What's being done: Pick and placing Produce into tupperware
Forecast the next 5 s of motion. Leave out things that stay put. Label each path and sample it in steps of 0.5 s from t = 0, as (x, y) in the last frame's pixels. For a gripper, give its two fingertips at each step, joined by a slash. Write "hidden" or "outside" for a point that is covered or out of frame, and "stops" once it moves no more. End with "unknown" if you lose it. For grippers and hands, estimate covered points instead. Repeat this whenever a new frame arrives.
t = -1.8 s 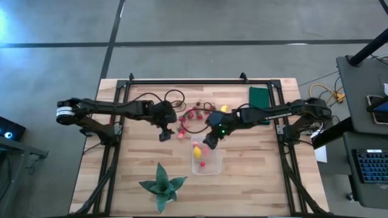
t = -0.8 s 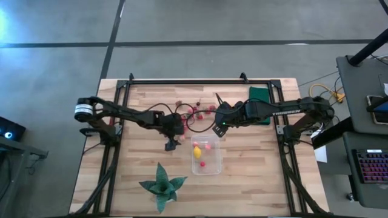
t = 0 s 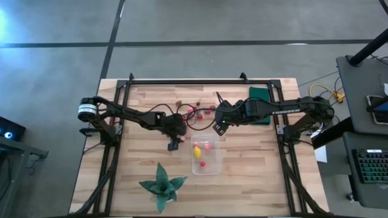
yellow toy banana: hidden hidden hidden hidden hidden (224, 113) (224, 113) (223, 113) (223, 113) (210, 117) (207, 139)
small red berry: (202, 164) (202, 164) (202, 164) (201, 163) (200, 161) (198, 159) stops
small pink peach: (182, 138) (184, 137) hidden hidden hidden (198, 137) stops
robot's left gripper: (185, 136)/(184, 141) (187, 136)/(186, 139) (195, 136)/(194, 139) (199, 140)/(196, 146) (187, 128)/(186, 137) (172, 108)/(173, 118) (165, 109)/(168, 118) (165, 110)/(167, 119) (165, 110)/(167, 119) (164, 113)/(166, 122) (166, 122)/(167, 131)
robot's right gripper: (220, 121)/(226, 114) (220, 121)/(227, 114) (221, 117)/(228, 111) (225, 116)/(233, 110) (232, 113)/(241, 110) (226, 115)/(235, 113) (222, 117)/(230, 114) (219, 117)/(226, 115) (219, 117)/(223, 115) (207, 127)/(211, 125) (191, 144)/(197, 141)

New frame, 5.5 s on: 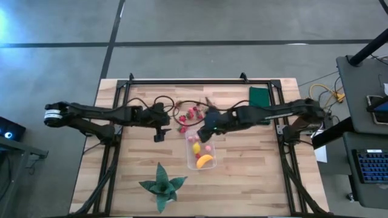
red toy strawberry: (179, 104) (179, 104) (179, 104) (178, 104) hidden hidden hidden hidden hidden hidden (202, 139)
robot's left gripper: (172, 119)/(172, 128) (175, 105)/(176, 113) (180, 102)/(180, 110) (179, 100)/(179, 107) (177, 101)/(177, 105) (176, 100)/(176, 103) (189, 114)/(188, 117) (195, 144)/(194, 147) (200, 138)/(202, 144) (192, 127)/(195, 136) (183, 125)/(186, 134)
robot's right gripper: (201, 131)/(210, 126) (226, 117)/(236, 113) (233, 119)/(243, 116) (236, 120)/(246, 116) (239, 119)/(248, 115) (239, 119)/(248, 115) (238, 118)/(247, 115) (237, 120)/(246, 118) (236, 125)/(245, 119) (231, 118)/(239, 112) (222, 114)/(228, 106)

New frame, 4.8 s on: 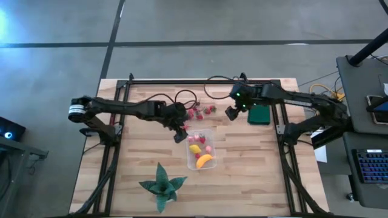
red toy strawberry: (213, 109) (213, 109) (213, 109) (212, 108) (212, 107) (210, 116) (208, 126) (206, 135) (205, 136) stops
robot's left gripper: (185, 126)/(188, 134) (181, 122)/(184, 131) (179, 121)/(182, 129) (179, 121)/(182, 129) (179, 120)/(182, 129) (179, 120)/(182, 129) (178, 120)/(182, 129) (176, 121)/(180, 130) (173, 122)/(176, 131) (173, 117)/(177, 125) (173, 114)/(176, 122)
robot's right gripper: (227, 113)/(234, 107) (218, 113)/(221, 104) (213, 111)/(215, 103) (213, 112)/(214, 104) (211, 111)/(212, 104) (210, 110)/(212, 104) (210, 110)/(212, 106) (206, 138)/(206, 134) (205, 144)/(205, 135) (206, 127)/(208, 117) (210, 120)/(214, 110)

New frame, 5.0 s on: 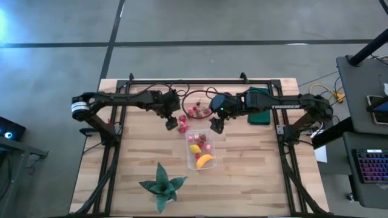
red toy strawberry: (182, 119) (182, 119) (182, 119) (182, 119) (183, 119) (184, 119) hidden hidden hidden (190, 119) (191, 119)
robot's left gripper: (173, 114)/(176, 122) (179, 114)/(180, 123) (182, 114)/(183, 123) (184, 115)/(185, 123) (183, 114)/(185, 121) (182, 117)/(184, 123) (183, 117)/(185, 122) (188, 117)/(189, 122) (191, 115)/(192, 122) (192, 117)/(193, 124) (192, 118)/(193, 122)

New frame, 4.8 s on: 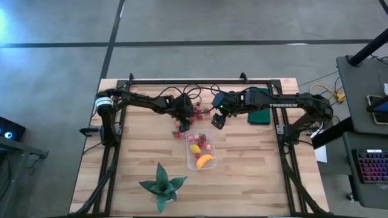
red toy strawberry: (190, 119) (191, 117) (194, 139) (197, 140) (199, 140) stops
robot's left gripper: (192, 118)/(192, 123) (192, 116)/(193, 120) (195, 137)/(195, 142) (197, 136)/(199, 142) (186, 133)/(188, 143) (168, 117)/(171, 127) (160, 111)/(164, 121) (158, 107)/(164, 116) stops
robot's right gripper: (214, 116)/(220, 108) (214, 116)/(220, 108) (216, 121)/(221, 112) (218, 124)/(223, 114) (216, 118)/(220, 109) (210, 113)/(214, 106) (208, 113)/(211, 105) (208, 115)/(209, 107) (207, 116)/(208, 108) (207, 110)/(208, 106) (206, 110)/(208, 105)

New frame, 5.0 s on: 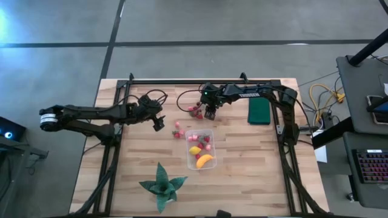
red toy strawberry: (176, 134) (176, 134) (176, 134) (176, 134) (176, 134) (176, 134) (177, 135) (177, 136) (179, 133) (186, 136) (194, 141)
robot's left gripper: (160, 106)/(165, 115) (160, 105)/(166, 115) (163, 109)/(167, 119) (164, 110)/(167, 121) (165, 115)/(169, 124) (173, 131)/(173, 142) (178, 132)/(177, 142) (179, 134)/(179, 141) (181, 132)/(181, 137) (195, 142)/(193, 147) (195, 137)/(194, 148)
robot's right gripper: (206, 110)/(208, 105) (205, 109)/(207, 105) (207, 132)/(208, 127) (210, 144)/(208, 138) (207, 145)/(206, 137) (216, 132)/(217, 122) (222, 129)/(225, 120) (224, 132)/(228, 123) stops

